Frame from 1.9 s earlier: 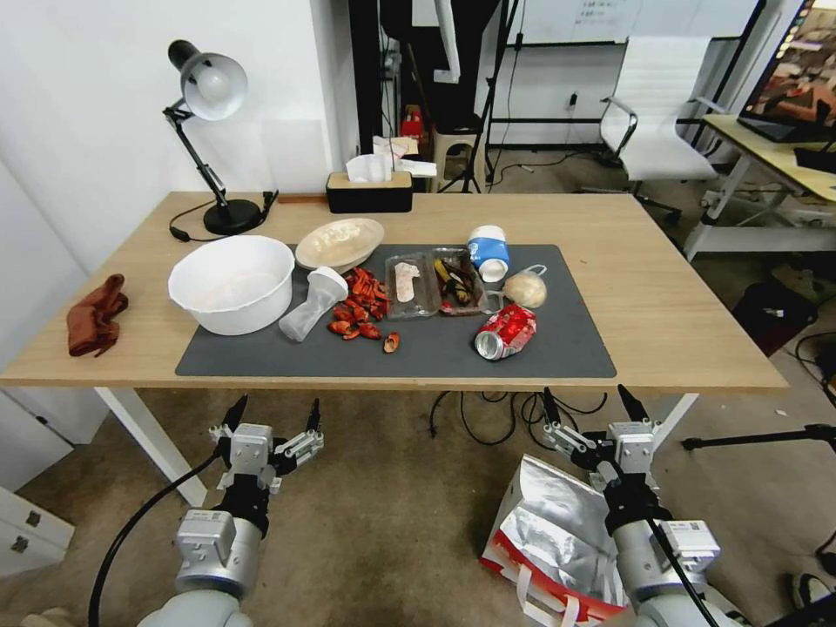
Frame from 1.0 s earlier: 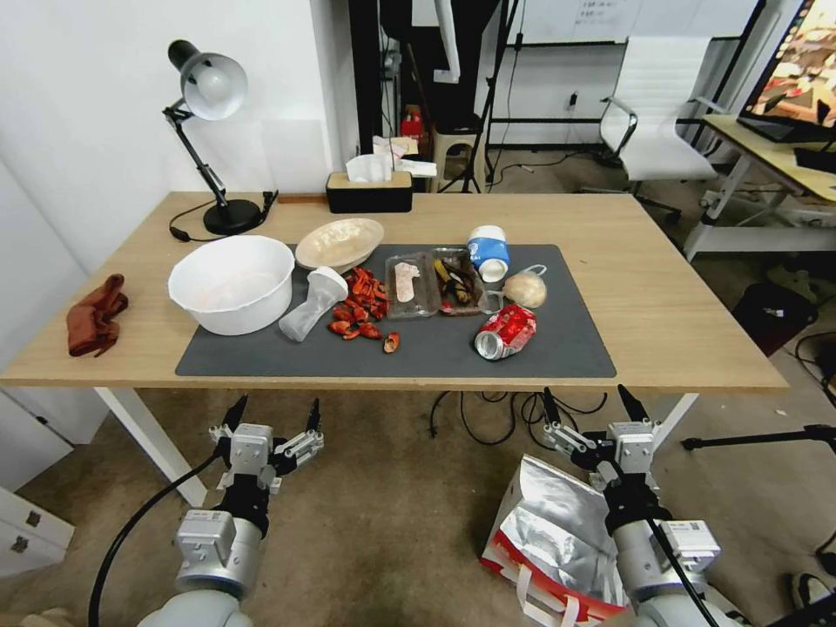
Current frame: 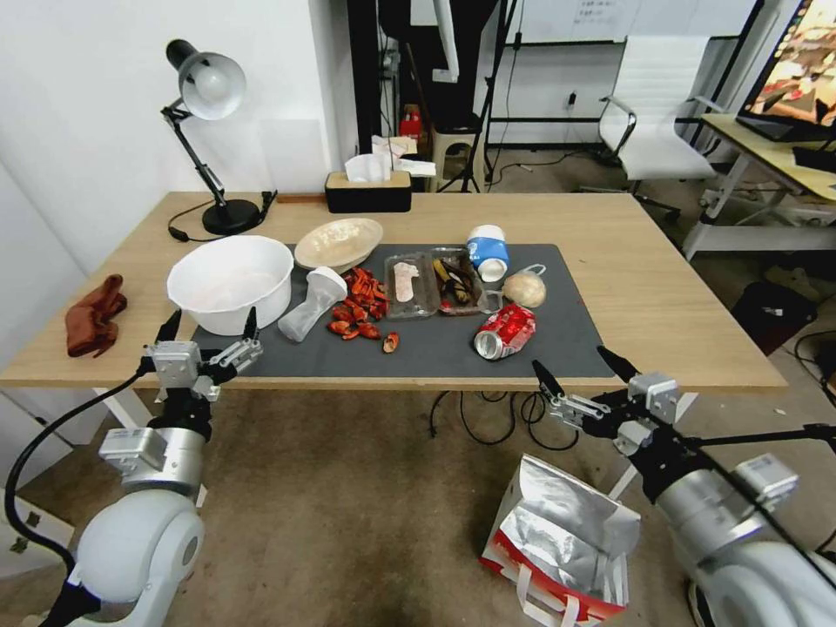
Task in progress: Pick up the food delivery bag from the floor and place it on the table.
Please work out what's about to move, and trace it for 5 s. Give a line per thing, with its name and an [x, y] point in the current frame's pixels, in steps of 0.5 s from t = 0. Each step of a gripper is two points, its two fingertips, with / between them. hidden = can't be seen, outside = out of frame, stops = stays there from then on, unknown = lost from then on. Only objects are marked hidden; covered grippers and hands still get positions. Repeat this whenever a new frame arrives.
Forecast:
red and white delivery bag: [560, 545] [560, 545] [560, 545] [561, 544] [563, 542] [566, 539] [568, 536] [570, 533] [573, 531] [576, 528] [580, 525]
robot's left gripper: [180, 312]/[252, 309] [179, 319]/[250, 315] [180, 323]/[252, 319] [180, 319]/[252, 316] [183, 320]/[255, 316] [184, 321]/[255, 318] [184, 330]/[255, 327] [186, 338]/[259, 335] [190, 343]/[262, 340] stops
robot's right gripper: [592, 344]/[531, 361] [649, 327]/[586, 343] [666, 322]/[602, 338] [664, 320]/[599, 337] [658, 318]/[595, 335] [656, 320]/[593, 336] [647, 328]/[583, 345] [637, 335]/[573, 351] [638, 340]/[573, 356] stops

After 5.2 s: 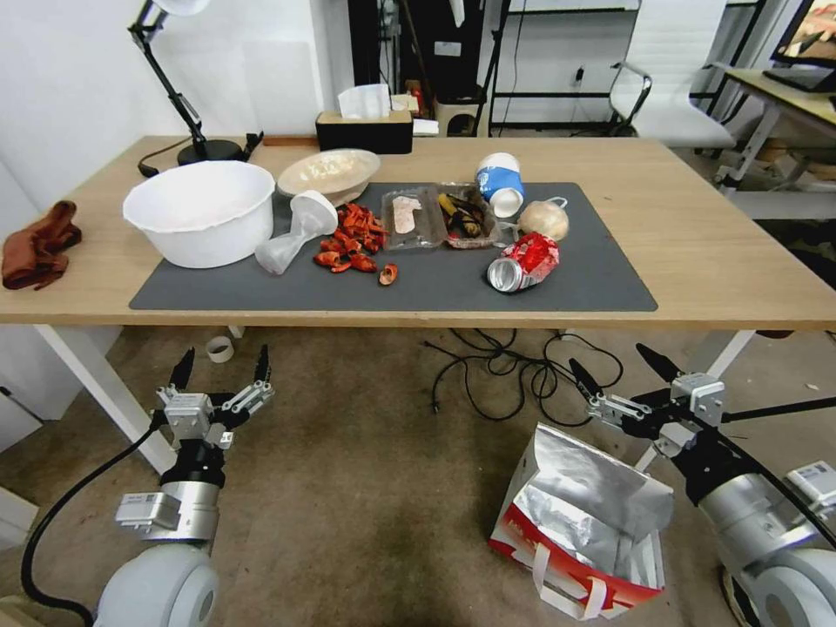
red and white delivery bag: [581, 524] [584, 521] [587, 518] [590, 515] [594, 513] [598, 509] [601, 505] [605, 501] [609, 497] [613, 494] [617, 489]
robot's left gripper: [194, 350]/[264, 347] [193, 353]/[264, 350] [194, 355]/[264, 352] [195, 358]/[265, 354] [200, 360]/[269, 358] [203, 362]/[271, 360] stops

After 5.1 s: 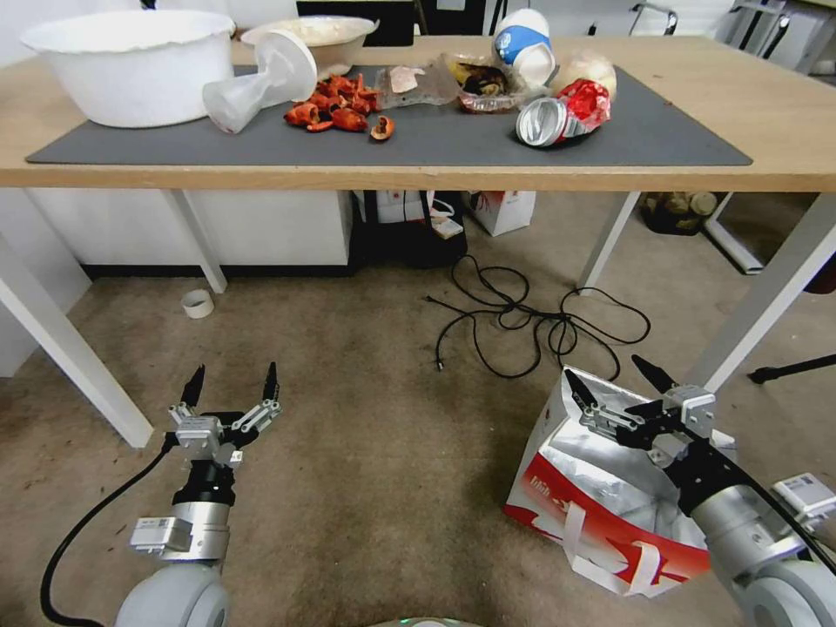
robot's right gripper: [632, 358]/[567, 372] [626, 359]/[563, 379] [615, 389]/[566, 432] [667, 366]/[633, 417] [643, 348]/[622, 400] [589, 355]/[574, 403] [582, 375]/[573, 423] [584, 382]/[576, 423] [578, 396]/[575, 412] [572, 408]/[572, 408] [572, 410]/[572, 410]

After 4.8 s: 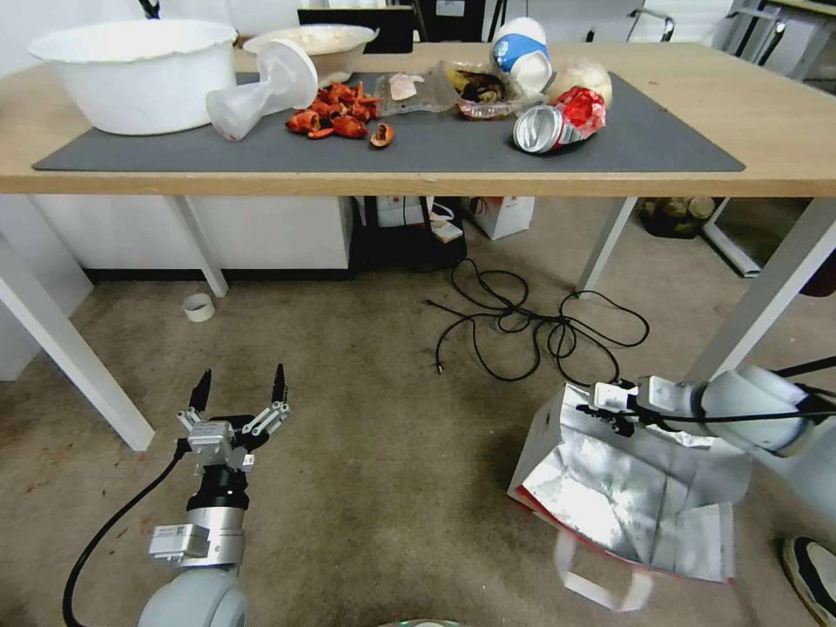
red and white delivery bag: [624, 489] [627, 520] [639, 539] [648, 547] [652, 544] stops
robot's left gripper: [211, 371]/[280, 367] [209, 372]/[281, 367] [201, 370]/[275, 364] [201, 368]/[276, 366] [212, 374]/[288, 376] [213, 379]/[288, 379] [219, 386]/[293, 388] [222, 387]/[296, 389] [228, 388]/[302, 391] stops
robot's right gripper: [578, 408]/[578, 408] [556, 431]/[556, 431] [561, 432]/[561, 433] [564, 431]/[564, 431] stops

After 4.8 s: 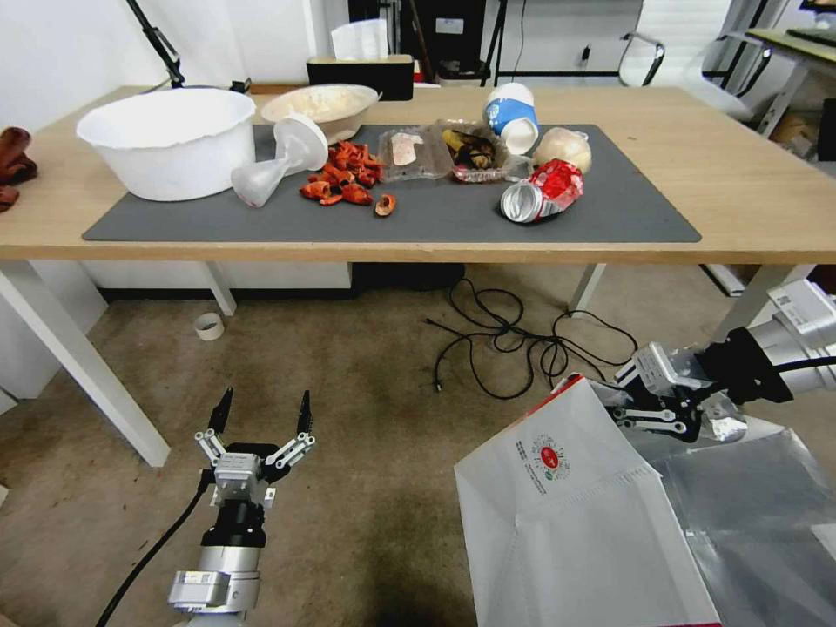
robot's left gripper: [233, 390]/[307, 393] [237, 388]/[310, 392] [241, 388]/[313, 393] [246, 393]/[318, 398] [246, 394]/[317, 399] stops

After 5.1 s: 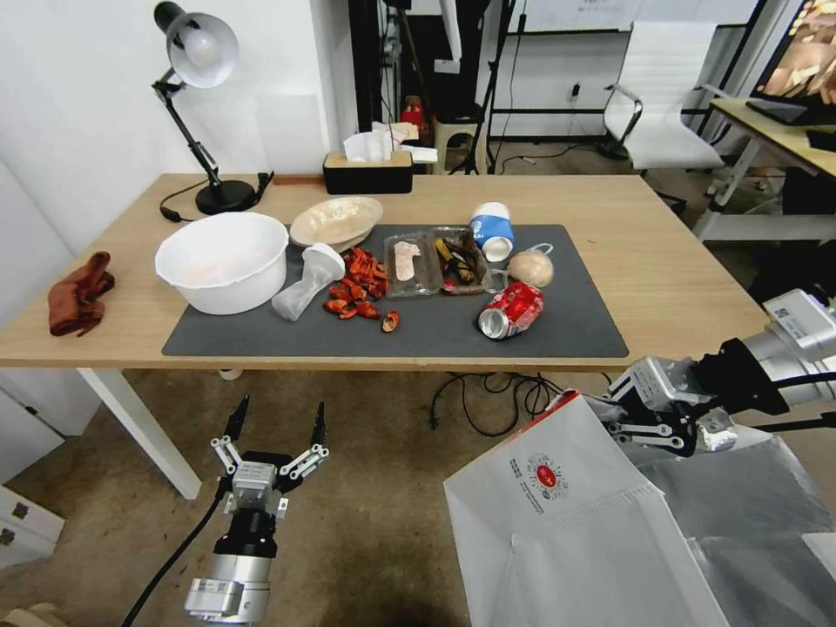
red and white delivery bag: [650, 558] [648, 562] [649, 562] [647, 562] [642, 560] [628, 528] [653, 381] [676, 331] [697, 313] [718, 294] [699, 255]
robot's left gripper: [249, 397]/[321, 404] [251, 399]/[323, 406] [253, 400]/[326, 407] [253, 395]/[327, 405] [250, 395]/[323, 403] [246, 399]/[318, 406] [243, 399]/[315, 406] [245, 401]/[317, 408] [254, 403]/[326, 409] [262, 406]/[334, 414] [274, 413]/[345, 423]
robot's right gripper: [561, 443]/[561, 443] [559, 446]/[559, 446] [558, 447]/[559, 447] [560, 446]/[560, 447] [557, 447]/[557, 447] [553, 410]/[553, 410] [605, 265]/[605, 265] [709, 162]/[709, 162] [734, 178]/[733, 178] [749, 192]/[749, 192] [733, 201]/[733, 201]

